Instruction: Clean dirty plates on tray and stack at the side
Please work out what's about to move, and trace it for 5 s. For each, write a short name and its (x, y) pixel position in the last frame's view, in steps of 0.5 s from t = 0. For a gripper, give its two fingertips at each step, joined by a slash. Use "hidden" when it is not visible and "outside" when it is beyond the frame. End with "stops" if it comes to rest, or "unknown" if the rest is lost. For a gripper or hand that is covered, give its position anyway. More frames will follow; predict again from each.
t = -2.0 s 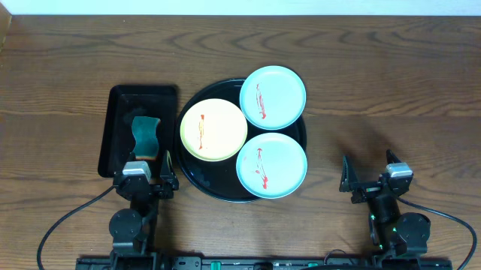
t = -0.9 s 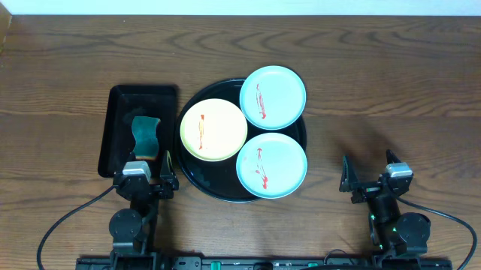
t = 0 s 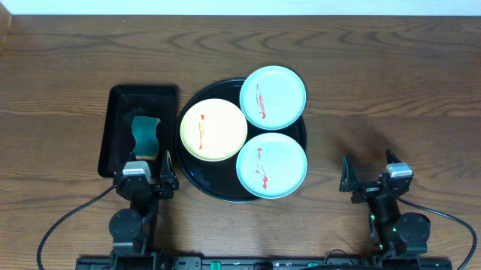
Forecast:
robot's left gripper: (135, 154)/(166, 153) (135, 154)/(166, 153) (135, 153)/(167, 153) (143, 152)/(174, 153) (145, 138)/(177, 142) (146, 122)/(178, 122) (147, 122)/(178, 120) (138, 116)/(170, 114) (130, 119)/(163, 115) (130, 120)/(162, 116) (117, 130)/(146, 126)
robot's right gripper: (346, 156)/(385, 151) (346, 156)/(385, 151) (346, 156)/(385, 151) (338, 158)/(376, 147) (329, 137)/(364, 121) (289, 105)/(319, 94) (245, 106)/(278, 101) (237, 120)/(260, 120) (235, 130)/(249, 129) (240, 128)/(243, 128) (242, 127)/(242, 127)

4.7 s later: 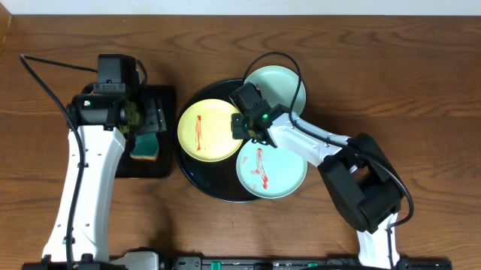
green sponge: (146, 137) (146, 137) (146, 137) (146, 137) (145, 137) (145, 138) (144, 140) (155, 137) (183, 124) (191, 120) (200, 116)
robot's left gripper: (123, 121)/(156, 117) (126, 137)/(151, 136) (135, 137)/(157, 135) (138, 135)/(159, 133) (136, 131)/(158, 129) (138, 134)/(152, 133) (142, 138)/(144, 138) (153, 131)/(155, 131) (190, 126)/(192, 126) (204, 134)/(206, 133) (192, 106)/(193, 105)

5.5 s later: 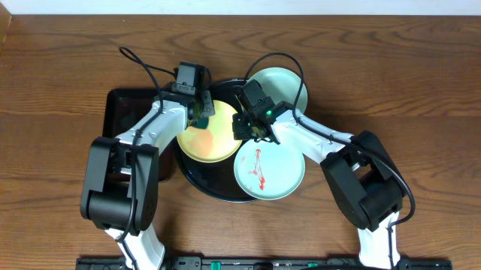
green sponge: (199, 113) (211, 113) (202, 126) (202, 140) (204, 137) (204, 126) (203, 135) (188, 119) (173, 104) (166, 101) (163, 101)
yellow plate: (210, 131) (210, 133) (211, 139) (210, 139) (209, 135) (208, 135) (210, 142) (210, 140) (209, 139) (209, 139) (217, 132)
light blue plate: (269, 167) (271, 167) (277, 160) (276, 162) (271, 167) (268, 168) (278, 160) (276, 162) stops
light blue plate: (274, 99) (274, 98) (265, 94) (264, 94) (269, 98) (271, 99) (263, 93) (265, 95) stops
robot's left gripper: (201, 107)/(203, 107) (211, 106)/(213, 106) (192, 124)/(194, 123) (207, 148)/(209, 148) (201, 116)/(202, 116) (201, 122)/(203, 122) (201, 133)/(203, 133) (199, 137)/(201, 137) (169, 94)/(171, 94) (163, 95)/(165, 94) (159, 94)/(161, 93)

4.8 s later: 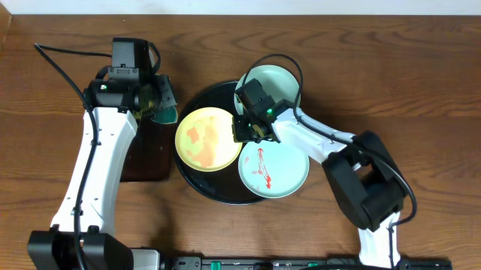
yellow plate: (209, 139) (229, 121) (236, 108) (246, 96) (238, 116) (321, 93) (349, 111) (354, 126) stops
robot's right gripper: (239, 133)/(239, 133) (259, 111)/(259, 111) (262, 101)/(262, 101) (269, 93)/(269, 93) (261, 104)/(261, 104) (356, 88)/(356, 88) (391, 124)/(391, 124) (380, 135)/(390, 141) (330, 132)/(340, 135) (298, 152)/(308, 151) (303, 159)/(303, 159)

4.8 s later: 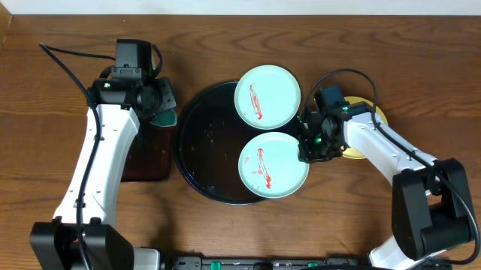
green sponge: (163, 103) (163, 103) (175, 116) (189, 134) (204, 148) (211, 151) (224, 143) (210, 144) (213, 147) (213, 147) (209, 138)
light blue plate: (274, 165) (265, 167) (244, 160) (225, 154) (223, 153) (222, 153) (222, 152) (219, 150) stops
robot's left gripper: (160, 97)/(162, 97) (160, 97)/(162, 97) (166, 103)/(168, 103) (192, 132)/(194, 131) (210, 140)/(212, 140) (217, 149)/(219, 149) (224, 140)/(226, 140) (201, 144)/(203, 143) (222, 156)/(224, 156) (213, 144)/(214, 144) (199, 134)/(201, 134)
robot's right gripper: (300, 159)/(306, 158) (296, 157)/(296, 157) (264, 146)/(264, 146) (255, 151)/(255, 151) (253, 150)/(253, 150) (253, 150)/(253, 150) stops

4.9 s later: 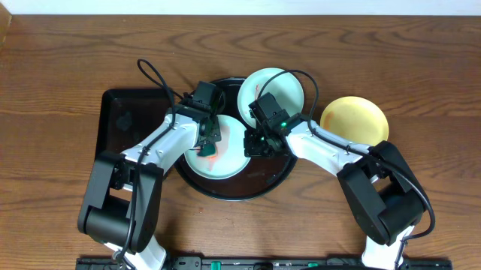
green sponge: (208, 139) (213, 136) (214, 132) (203, 124) (191, 117) (180, 116) stops
light blue plate: (217, 147) (218, 148) (219, 150) (221, 152) (227, 152) (250, 143) (268, 125) (281, 114) (281, 117) (283, 133) (333, 113)
robot's left gripper: (199, 134)/(201, 134) (225, 143)/(227, 143) (211, 127)/(213, 127) (196, 137)/(198, 137) (187, 112)/(189, 111) (176, 110)/(178, 110) stops
robot's right gripper: (250, 151)/(250, 151) (250, 150)/(250, 150) (250, 150)/(250, 150) (250, 151)/(250, 151) (259, 154)/(259, 154) (283, 129)/(283, 129) (295, 117)/(295, 117) (303, 111)/(303, 111) (299, 113)/(299, 113) (304, 125)/(304, 125) (373, 116)/(373, 116)

